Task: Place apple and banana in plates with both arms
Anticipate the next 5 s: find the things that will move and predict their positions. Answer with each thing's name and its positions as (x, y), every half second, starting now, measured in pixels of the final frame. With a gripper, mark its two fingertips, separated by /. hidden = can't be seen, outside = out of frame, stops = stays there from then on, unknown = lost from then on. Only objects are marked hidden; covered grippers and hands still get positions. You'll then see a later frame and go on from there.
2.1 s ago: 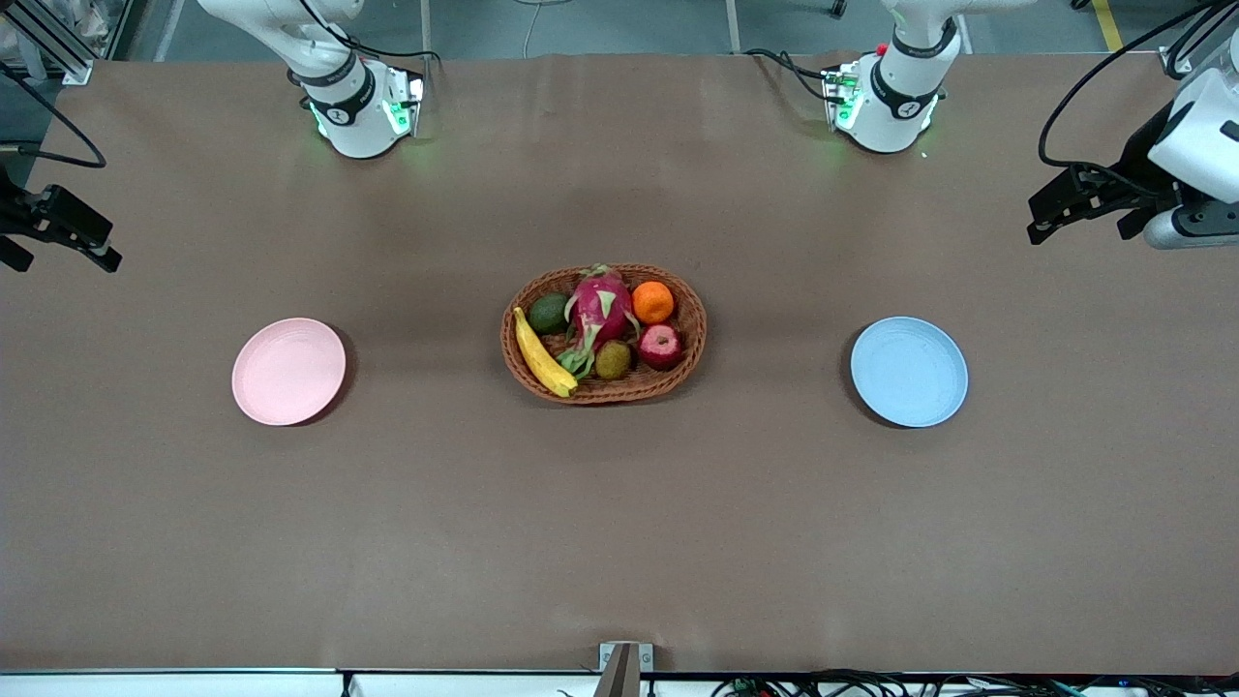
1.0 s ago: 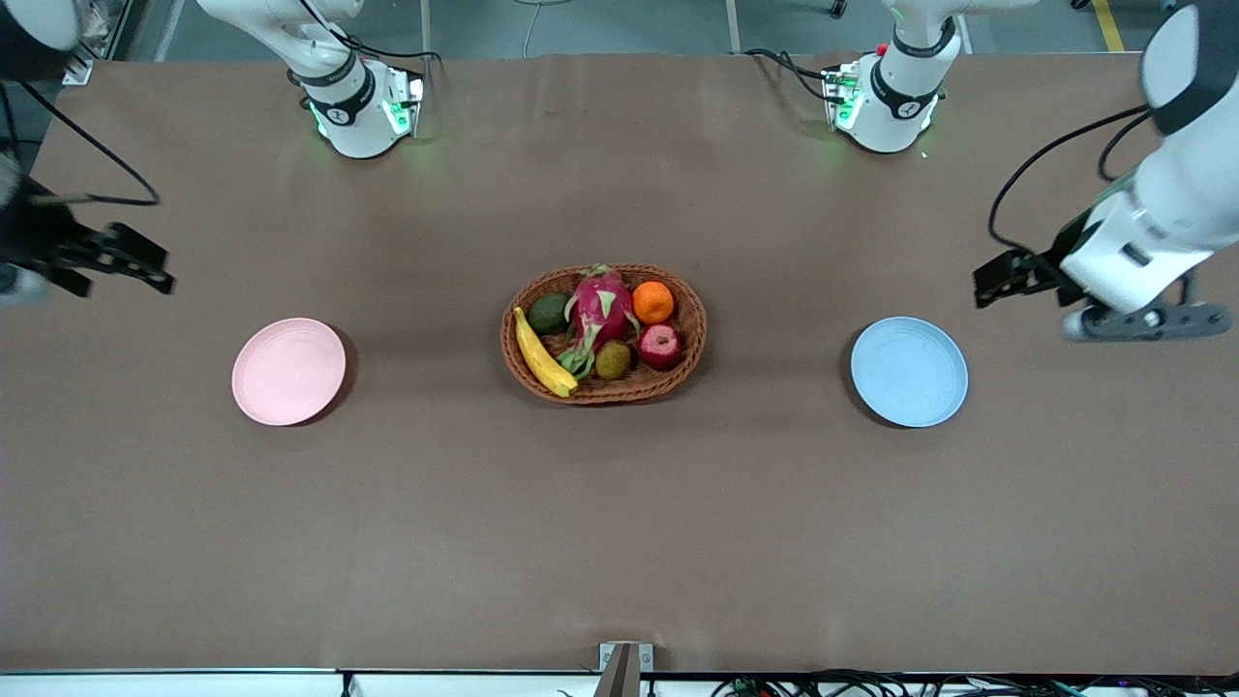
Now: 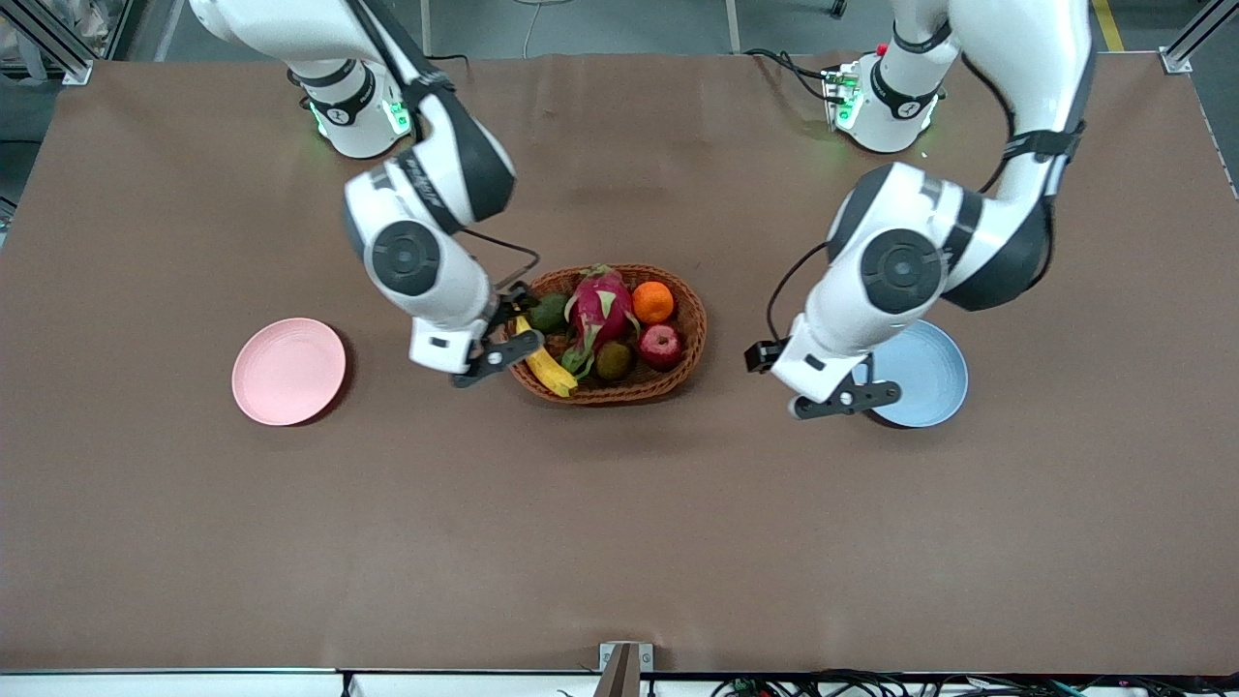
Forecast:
yellow banana: (542, 356) (542, 356) (542, 356) hidden hidden hidden hidden hidden hidden hidden (489, 339)
red apple: (660, 347) (660, 347) (660, 347) (660, 347) (660, 347) (660, 347) (660, 347) (698, 350) (783, 358) (869, 365) (906, 364)
robot's left gripper: (763, 367)/(823, 356) (690, 371)/(741, 350) (657, 373)/(701, 347) (646, 373)/(687, 345) (643, 368)/(683, 340) (639, 363)/(677, 337) (641, 360)/(673, 338) (650, 361)/(684, 337) (755, 386)/(793, 362) (872, 391)/(909, 369) (897, 382)/(933, 361)
robot's right gripper: (474, 343)/(524, 315) (518, 370)/(564, 342) (534, 377)/(575, 351) (544, 382)/(579, 359) (546, 384)/(579, 363) (548, 389)/(580, 367) (547, 392)/(575, 372) (549, 393)/(570, 377) (555, 395)/(573, 381) (549, 386)/(568, 371) (490, 372)/(512, 360)

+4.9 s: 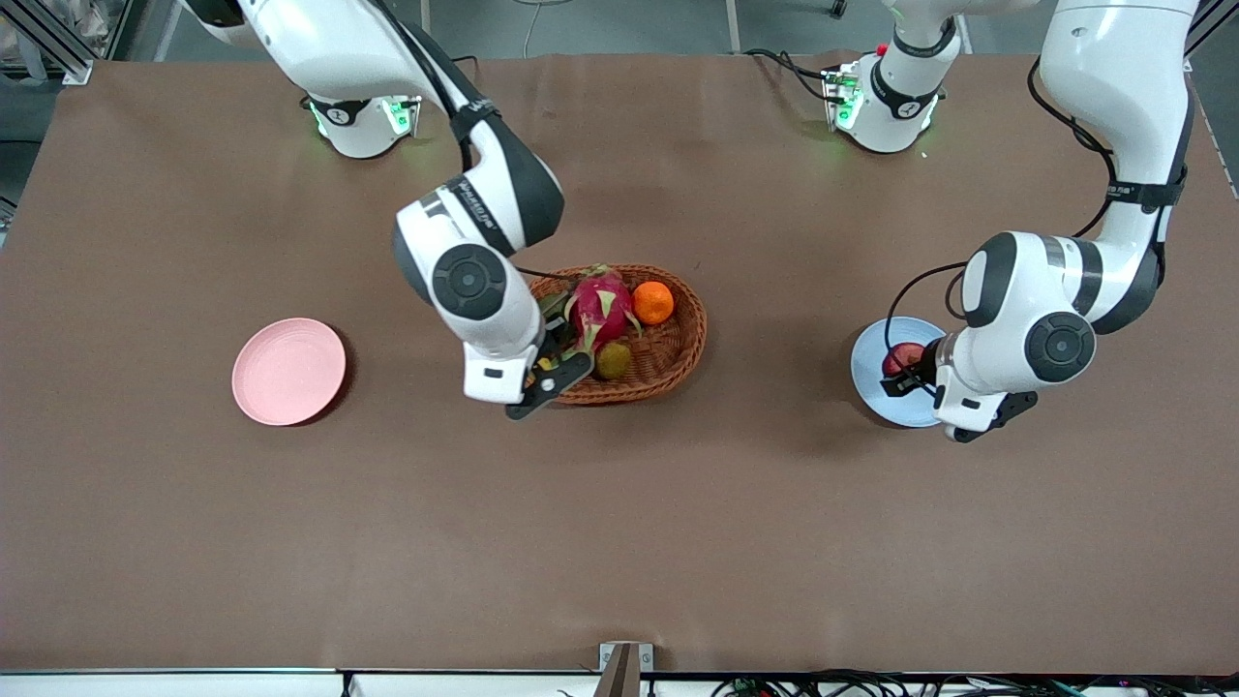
yellow banana: (529, 337) (363, 345) (304, 343) (296, 351) (289, 359) (284, 372) stops
robot's left gripper: (891, 381)/(927, 360) (899, 379)/(934, 359) (900, 384)/(945, 359) (951, 382)/(1004, 359) (1011, 357)/(1076, 331) (1039, 325)/(1110, 301) (1081, 287)/(1162, 274) (1073, 249)/(1154, 240) (1062, 240)/(1142, 232) stops
robot's right gripper: (521, 370)/(541, 356) (349, 395)/(373, 389) (282, 384)/(306, 383) (257, 398)/(280, 399) (245, 409)/(267, 409) (253, 405)/(281, 405) (234, 393)/(284, 394) (172, 374)/(230, 373) (95, 329)/(163, 331) (27, 329)/(105, 331) (1, 303)/(78, 305)

